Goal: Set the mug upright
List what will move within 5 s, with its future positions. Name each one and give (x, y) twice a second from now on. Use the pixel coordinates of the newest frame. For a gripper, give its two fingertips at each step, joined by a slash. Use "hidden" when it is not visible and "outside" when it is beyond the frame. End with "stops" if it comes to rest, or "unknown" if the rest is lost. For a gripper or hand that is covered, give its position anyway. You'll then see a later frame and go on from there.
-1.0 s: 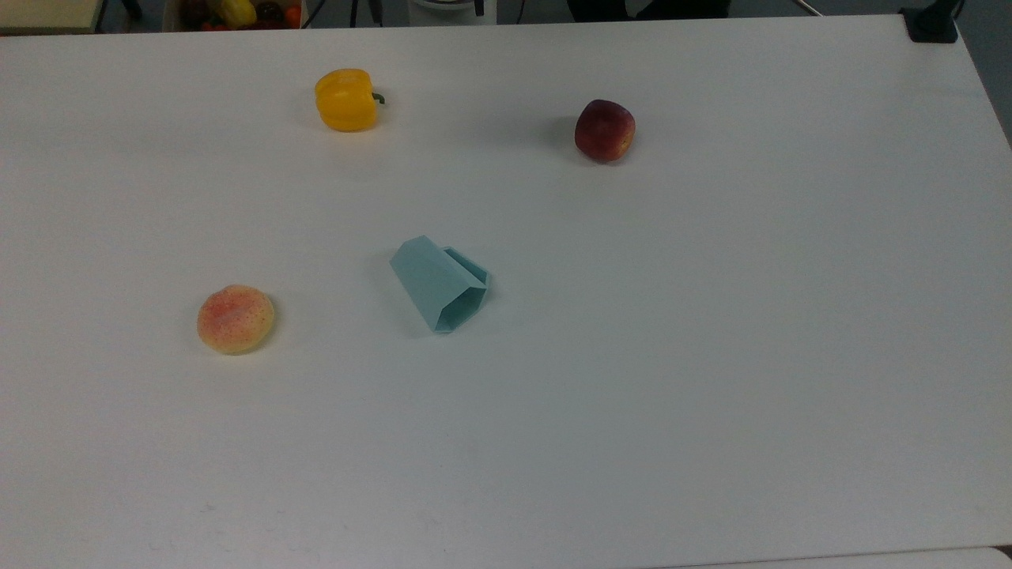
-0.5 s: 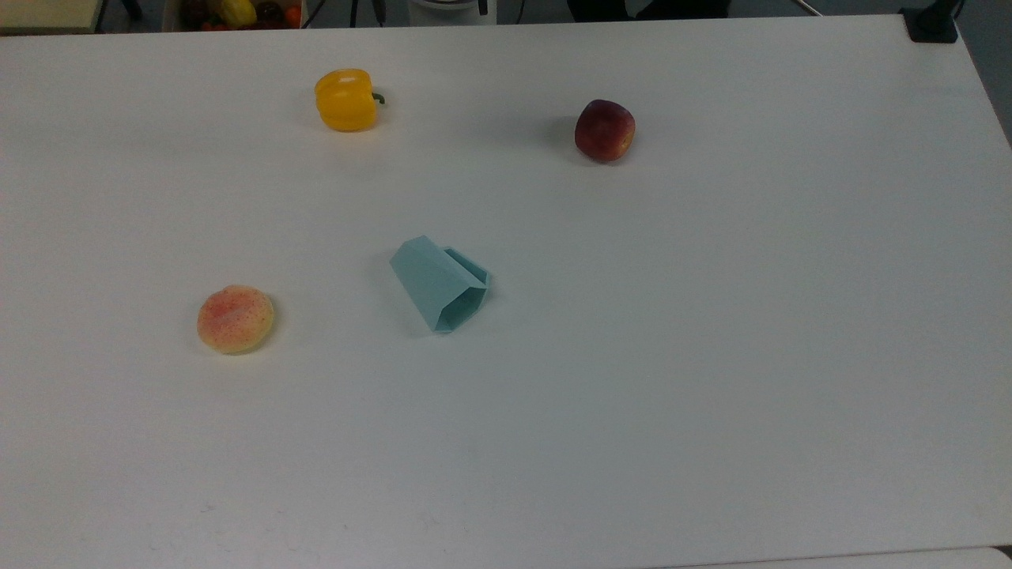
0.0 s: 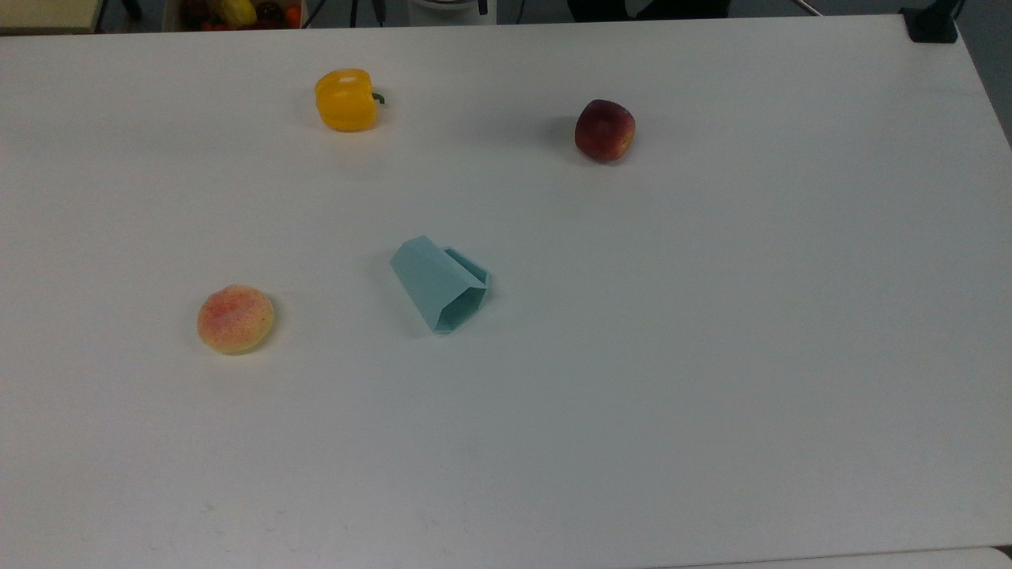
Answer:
light blue faceted mug: (441, 284) (441, 284) (441, 284) (441, 284) (441, 284) (441, 284) (441, 284) (441, 284) (433, 274) (429, 261) (443, 253)
robot gripper: outside outside (500, 70)/(419, 19) (514, 141)/(448, 81) (524, 256)/(468, 196) (506, 306)/(456, 247) (473, 303)/(430, 249) (454, 308)/(419, 258) (446, 293)/(417, 253) (441, 271)/(414, 244) (445, 264)/(418, 250)

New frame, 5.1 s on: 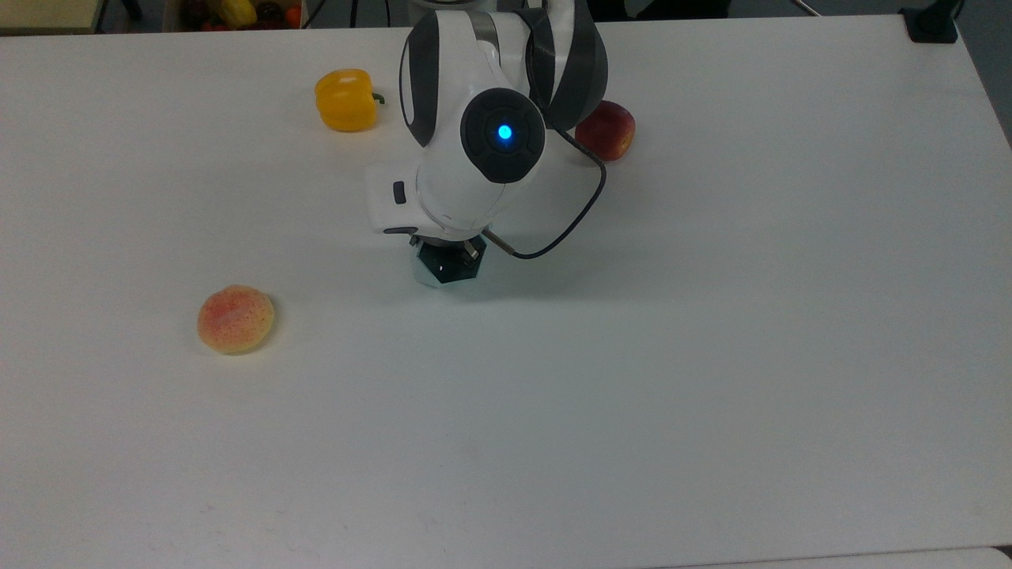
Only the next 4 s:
light blue faceted mug: (446, 251) (474, 228) (483, 227) (473, 239) (462, 248) stops
robot gripper: (446, 262)/(419, 251) (460, 233)/(437, 236) (463, 237)/(445, 248) (456, 255)/(440, 268) (449, 264)/(434, 276) (458, 240)/(416, 258) (474, 202)/(391, 228) outside outside

